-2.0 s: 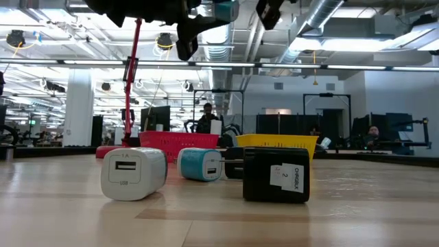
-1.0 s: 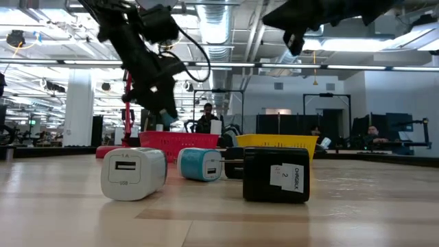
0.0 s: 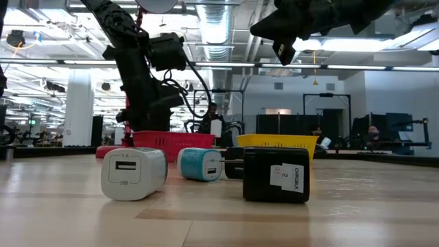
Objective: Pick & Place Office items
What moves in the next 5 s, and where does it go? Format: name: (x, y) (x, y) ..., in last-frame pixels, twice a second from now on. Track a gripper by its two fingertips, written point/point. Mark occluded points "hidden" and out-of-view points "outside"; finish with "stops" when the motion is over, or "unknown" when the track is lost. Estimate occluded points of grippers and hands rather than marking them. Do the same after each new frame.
robot's left gripper: (155, 149)/(163, 148) (156, 149)/(164, 148) (156, 149)/(164, 148) (155, 149)/(167, 148) (161, 134)/(173, 130) (175, 82)/(182, 61) (178, 50)/(178, 17) (176, 25)/outside (180, 15)/outside (169, 44)/(113, 31) (178, 115)/(128, 117)
robot's right gripper: (251, 32)/(251, 32) (251, 32)/(251, 32) (251, 32)/(251, 32) (251, 32)/(251, 32) (254, 41)/(254, 41) (254, 41)/(254, 41) (254, 40)/(254, 40) (253, 38)/(253, 38) stops

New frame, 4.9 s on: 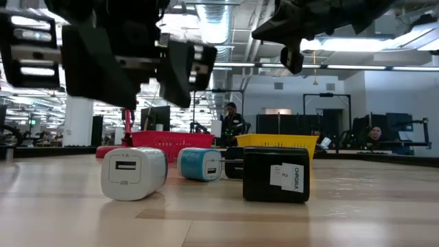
white USB charger: (134, 174) (141, 173) (145, 173) (139, 175) (128, 177) (133, 177) (152, 159) (177, 128) (195, 106) (181, 121) hidden
robot's left gripper: (185, 103)/(137, 105) (168, 146)/(115, 151) (173, 146)/(114, 153) (170, 189)/(109, 200) (152, 180)/(78, 184) (158, 185)/(103, 191) (163, 189)/(121, 191) (197, 99)/(192, 87) (193, 110)/(200, 103) (174, 125)/(183, 119) (155, 133)/(164, 129)
robot's right gripper: (252, 37)/(252, 37) (254, 32)/(254, 32) (254, 30)/(254, 30) (254, 30)/(254, 30) (254, 29)/(254, 29) (254, 29)/(254, 29) (255, 29)/(255, 29) (257, 20)/(257, 20) (262, 28)/(262, 28) (262, 30)/(262, 30) (262, 34)/(262, 34)

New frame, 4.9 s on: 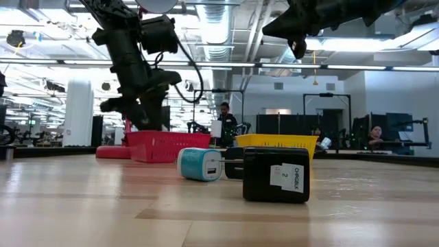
white USB charger: hidden (164, 128) (165, 128) (191, 97) (216, 61) (230, 31) (234, 17) (235, 8) stops
robot's left gripper: (149, 135)/(158, 132) (159, 131)/(168, 127) (158, 131)/(166, 128) (180, 114)/(185, 108) (217, 63)/(220, 47) (230, 36)/(232, 17) (235, 23)/(236, 3) (235, 20)/(236, 0) (235, 21)/(236, 1) (236, 18)/outside (236, 22)/outside
robot's right gripper: (263, 33)/(263, 33) (262, 35)/(262, 35) (262, 35)/(262, 35) (242, 52)/(242, 52) (243, 26)/(237, 42) (239, 21)/(234, 33) (238, 14)/(234, 26) (237, 11)/(233, 19) (237, 3)/(232, 16) stops

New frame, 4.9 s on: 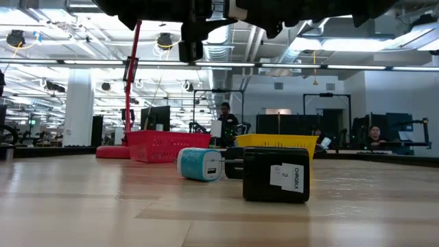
white USB charger: (236, 9) (244, 10) (251, 0) (246, 0) (242, 1) (240, 2) hidden hidden hidden (239, 0) (239, 0)
robot's left gripper: (237, 20)/outside (233, 21)/outside (234, 19)/outside (235, 14)/outside (235, 14)/outside (236, 9)/outside (236, 9)/outside (236, 8)/outside (236, 10)/outside (236, 3)/outside (236, 3)/outside
robot's right gripper: (236, 6)/(234, 14) (241, 10)/(240, 18) outside/(251, 5) outside outside/(242, 2) outside/(240, 7) outside/(240, 6) outside/(240, 1) outside outside outside

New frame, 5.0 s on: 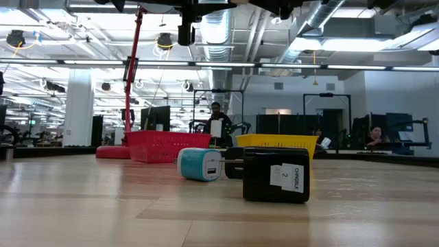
white USB charger: (239, 0) (217, 43) (181, 105) (161, 128) hidden hidden hidden hidden hidden hidden hidden
robot's left gripper: (236, 3)/outside (221, 51)/(226, 38) (173, 106)/(181, 102) (157, 126)/(166, 124) (156, 144)/(165, 143) (155, 145)/(167, 143) (158, 143)/(173, 140) (167, 111)/(180, 105) (180, 72)/(190, 60) (175, 62)/(188, 37) (171, 56)/(181, 24)
robot's right gripper: outside outside outside outside/(259, 4) outside/(261, 1) outside/(261, 2) outside/(261, 2) outside/(259, 12) (246, 22)/(251, 40) (239, 55)/(247, 74) (237, 93)/(251, 114)

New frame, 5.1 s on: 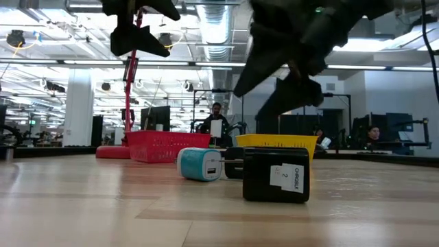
teal USB charger: (200, 165) (200, 165) (200, 165) (200, 165) (200, 165) (200, 165) (199, 162) (200, 125) hidden hidden hidden
robot's left gripper: (170, 55)/(179, 23) (167, 54)/(175, 18) (167, 56)/(149, 28) (208, 111)/(187, 103) (215, 144)/(182, 144) (205, 173)/(175, 177) (206, 169)/(186, 172) (205, 129)/(199, 124) (182, 109)/(188, 102) (153, 131)/(159, 128) (161, 150)/(167, 148)
robot's right gripper: (238, 96)/(256, 119) (235, 95)/(268, 132) (260, 94)/(283, 130) (330, 39)/(335, 71) (351, 23)/(356, 59) (350, 23)/(355, 60) (337, 29)/(346, 63) (336, 33)/(345, 65) (318, 44)/(329, 70) (310, 48)/(322, 72) (310, 50)/(321, 72)

